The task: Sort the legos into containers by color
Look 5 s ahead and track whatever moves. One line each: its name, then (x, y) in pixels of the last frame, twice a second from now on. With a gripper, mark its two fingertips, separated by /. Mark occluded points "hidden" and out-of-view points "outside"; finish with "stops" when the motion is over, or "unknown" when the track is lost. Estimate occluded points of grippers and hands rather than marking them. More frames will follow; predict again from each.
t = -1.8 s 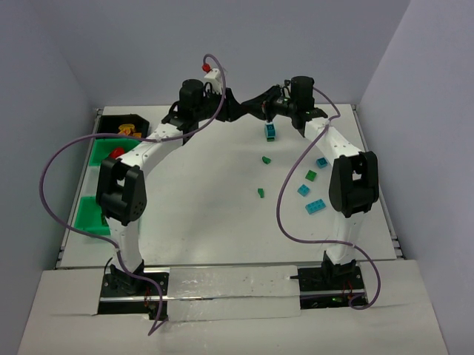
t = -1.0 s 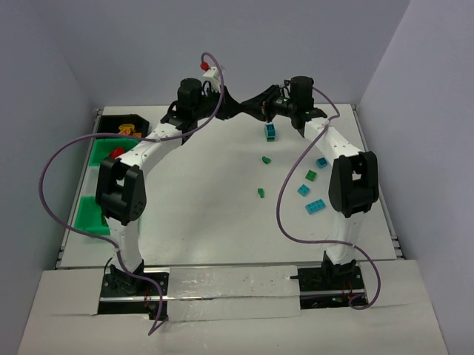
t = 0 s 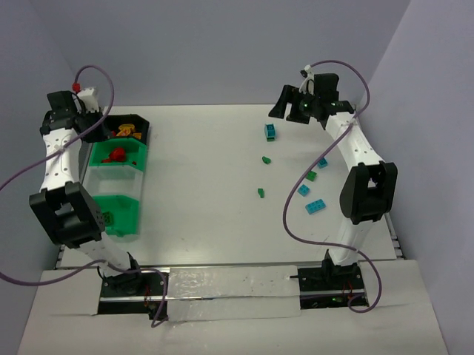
small red lego: (113, 134) (108, 147) (104, 160) hidden hidden hidden hidden (103, 161) (103, 161) (103, 161) hidden
green square lego: (311, 175) (311, 175) (311, 175) (311, 175) (311, 175) (311, 176) hidden (236, 126) (233, 127) (230, 128) (201, 132)
robot's left gripper: (112, 136)/(112, 136) (109, 149)/(109, 149) (101, 152)/(113, 151) (161, 128)/(172, 132) (180, 135)/(189, 140) (180, 136)/(190, 140) (180, 145)/(189, 150) (195, 130)/(205, 141) (227, 123)/(235, 139) (231, 124)/(237, 136) (221, 134)/(226, 143)
robot's right gripper: (270, 114)/(286, 118) (277, 130)/(296, 128) (281, 137)/(299, 134) (288, 146)/(305, 144) (303, 177)/(317, 169) (304, 180)/(316, 171) (306, 178)/(312, 174) (253, 127)/(256, 126) (232, 127)/(231, 130) (227, 132)/(227, 135) (230, 126)/(228, 137)

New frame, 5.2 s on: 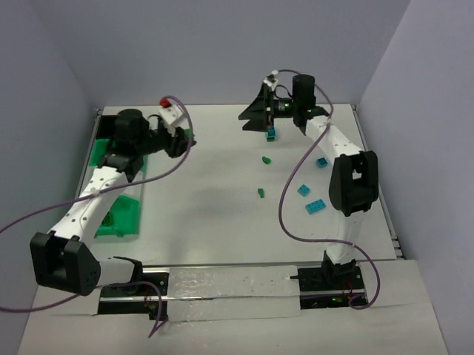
green square lego: (187, 134) hidden hidden hidden (116, 220) (122, 223) stops
teal rounded lego: (270, 131) (270, 131) (270, 131) (270, 131) (270, 131) (270, 131) (270, 131) (270, 131) (270, 131) (262, 130) (238, 125)
long flat green lego plate: (270, 135) (270, 135) (270, 135) (270, 135) (270, 135) (270, 135) (270, 135) (270, 135) (270, 135) (261, 135) (233, 130)
robot's left gripper: (190, 134)/(196, 141) (124, 181)/(132, 185) (112, 210)/(122, 212) (104, 214)/(114, 214) (95, 216)/(114, 215) (85, 177)/(107, 176) (110, 150)/(130, 152) (118, 152)/(137, 153) (118, 152)/(137, 154) (126, 153)/(145, 154) (164, 153)/(174, 159)
robot's right gripper: (239, 117)/(242, 127) (263, 143)/(280, 139) (272, 154)/(290, 148) (270, 147)/(288, 141) (270, 138)/(289, 132) (269, 125)/(289, 120) (262, 134)/(282, 129) (265, 129)/(280, 125) (266, 133)/(275, 130) (264, 137)/(271, 136) (239, 129)/(241, 127)

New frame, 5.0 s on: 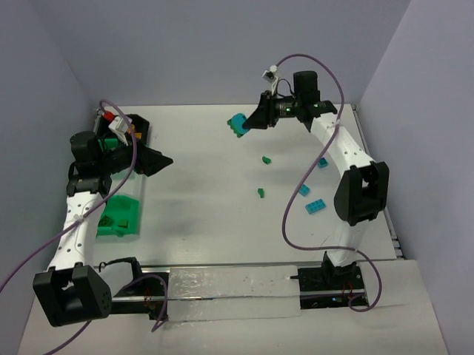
teal rounded lego: (240, 124) (216, 145) (212, 148) (208, 155) (207, 153) (210, 144) (216, 139) (222, 155) (220, 163) (204, 178) (198, 183)
long flat green lego plate: (235, 129) (210, 152) (205, 155) (201, 162) (202, 167) (178, 177) (124, 188) (108, 210) (118, 220) stops
robot's left gripper: (162, 153)/(172, 159) (187, 158)/(190, 166) (195, 159)/(196, 165) (198, 157)/(199, 161) (201, 159)/(201, 161) (194, 172)/(196, 175) (115, 189)/(124, 190) (102, 203)/(112, 205) (109, 178)/(127, 185) (172, 171)/(178, 181) (192, 174)/(195, 186)
robot's right gripper: (242, 126)/(244, 124) (219, 146)/(218, 145) (215, 149)/(213, 148) (211, 157)/(209, 155) (209, 157)/(208, 155) (219, 137)/(217, 136) (218, 143)/(221, 142) (222, 158)/(227, 156) (221, 164)/(224, 161) (205, 180)/(206, 176) (199, 185)/(199, 180)

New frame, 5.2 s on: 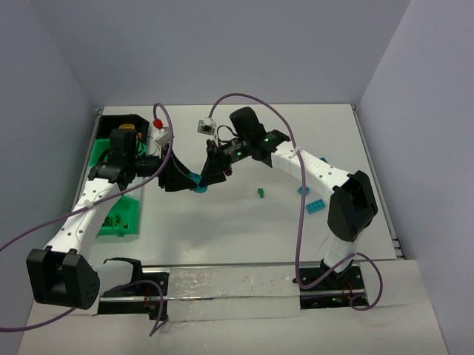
teal rounded lego: (197, 183) (160, 183) (122, 183) (107, 185) (112, 188) (116, 189) stops
robot's left gripper: (195, 176)/(197, 184) (181, 176)/(184, 181) (111, 179)/(119, 180) (97, 179)/(106, 179) (101, 168)/(121, 169) (212, 171)/(222, 181) (254, 182)/(265, 190) (256, 191)/(266, 197) (259, 190)/(262, 192) (218, 185)/(220, 186) (129, 194)/(131, 196)
robot's right gripper: (199, 185)/(199, 180) (199, 186)/(201, 175) (214, 171)/(223, 162) (217, 168)/(228, 159) (223, 162)/(236, 154) (267, 151)/(284, 151) (292, 144)/(310, 147) (294, 143)/(313, 147) (294, 143)/(312, 147) (291, 143)/(309, 147) (270, 149)/(287, 149)

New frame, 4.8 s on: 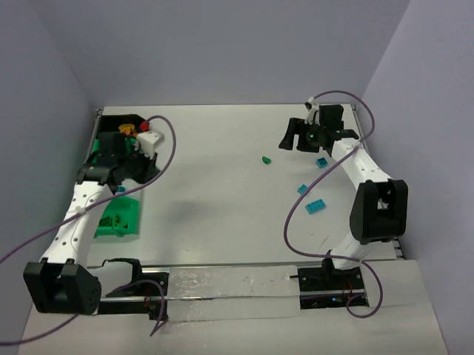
small rounded green lego: (266, 160) (266, 160) (266, 160) (266, 160) (266, 161) hidden hidden (211, 172) (211, 170) (211, 170) (196, 163)
robot's left gripper: (156, 173)/(158, 174) (107, 210)/(109, 210) (98, 207)/(113, 212) (105, 186)/(121, 193) (116, 180)/(131, 187) (131, 166)/(145, 169) (186, 157)/(195, 154) (202, 158)/(209, 155) (207, 165)/(212, 163) (211, 168)/(213, 167) (203, 167)/(205, 166)
robot's right gripper: (279, 146)/(296, 148) (265, 151)/(282, 149) (262, 152)/(278, 147) (257, 153)/(268, 148) (262, 162)/(269, 159) (261, 169)/(265, 167) (219, 168)/(221, 164) (211, 176)/(213, 172) (210, 172)/(212, 168) (211, 173)/(213, 169) (207, 177)/(216, 159)

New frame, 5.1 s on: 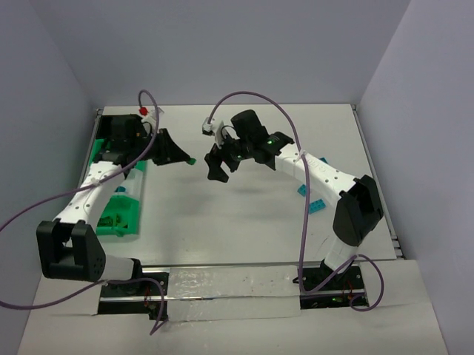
small rounded green lego: (191, 161) (136, 186) (118, 209) (122, 212) (123, 212) (123, 212) (123, 212) (123, 212) hidden hidden hidden
small teal square lego: (321, 163) (321, 163) hidden (321, 163) (321, 163) (321, 163) (316, 162) (302, 160) (238, 160) (225, 160) (220, 160)
robot's left gripper: (187, 158)/(189, 157) (126, 188)/(130, 189) (113, 205)/(117, 206) (101, 205)/(118, 209) (111, 186)/(127, 191) (123, 178)/(139, 183) (127, 174)/(143, 179) (160, 153)/(174, 156) (203, 153)/(215, 169) (210, 150)/(221, 171) (215, 152)/(224, 170)
robot's right gripper: (208, 177)/(217, 158) (223, 174)/(235, 158) (236, 173)/(250, 159) (260, 177)/(275, 163) (299, 178)/(314, 168) (316, 161)/(333, 154) (315, 165)/(326, 162) (296, 158)/(302, 157) (227, 160)/(228, 162) (220, 152)/(219, 157) (216, 156)/(215, 162)

